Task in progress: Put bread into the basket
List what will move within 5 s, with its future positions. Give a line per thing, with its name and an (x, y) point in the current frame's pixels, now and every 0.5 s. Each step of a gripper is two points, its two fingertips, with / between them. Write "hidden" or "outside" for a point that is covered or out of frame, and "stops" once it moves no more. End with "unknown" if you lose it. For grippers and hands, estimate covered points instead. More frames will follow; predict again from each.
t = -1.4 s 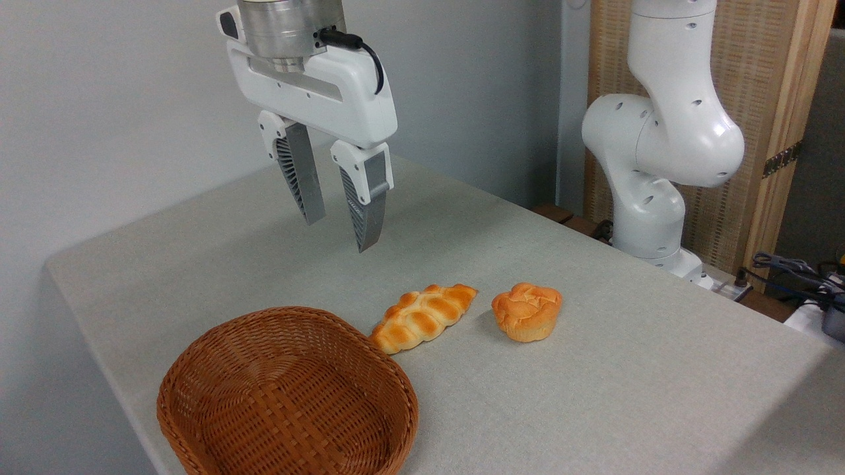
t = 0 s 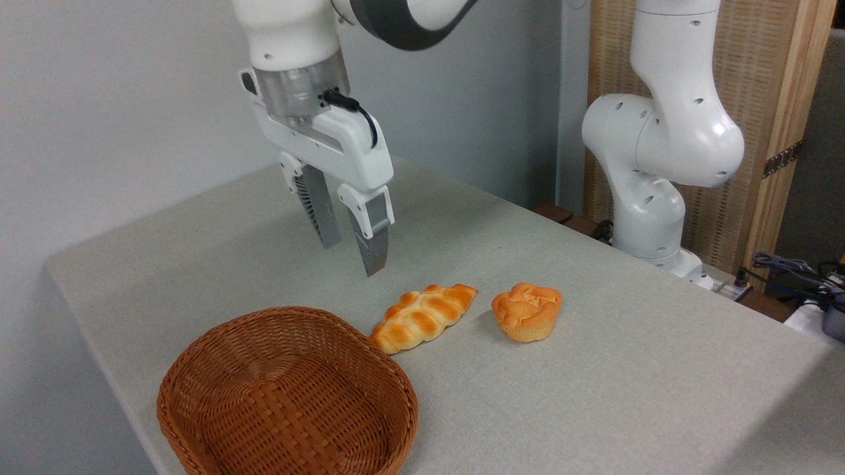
long braided bread: (424, 317) (424, 317) (424, 317) (424, 318) (421, 311) (376, 264) (291, 284) (244, 325) (241, 327) (249, 355) (253, 371)
robot gripper: (331, 245)/(375, 272) (361, 271)/(401, 296) (391, 297)/(427, 320) (405, 311)/(435, 334) (407, 306)/(429, 322) (363, 262)/(383, 277) (281, 278)/(298, 298) (236, 318)/(250, 342) (233, 317)/(247, 343) (230, 313)/(250, 346) (244, 295)/(272, 330)

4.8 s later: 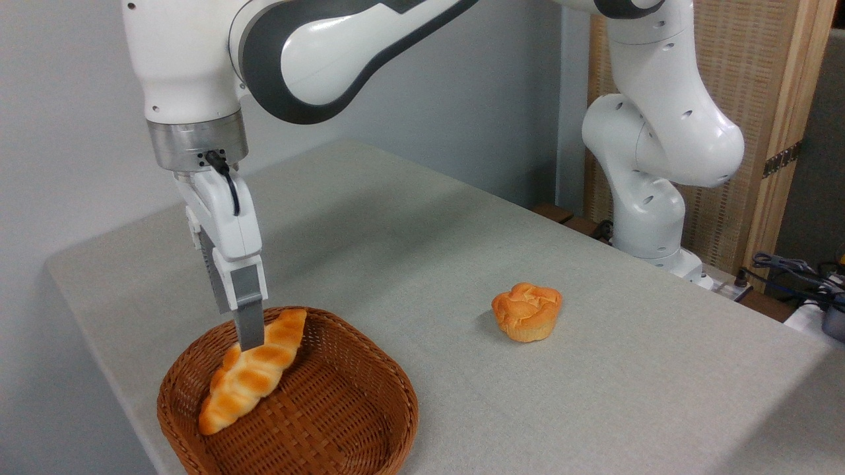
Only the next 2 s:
robot gripper: (228, 310)/(252, 347) (267, 271)/(303, 303) (306, 232)/(354, 260) (317, 230)/(363, 259) (326, 228)/(370, 259)

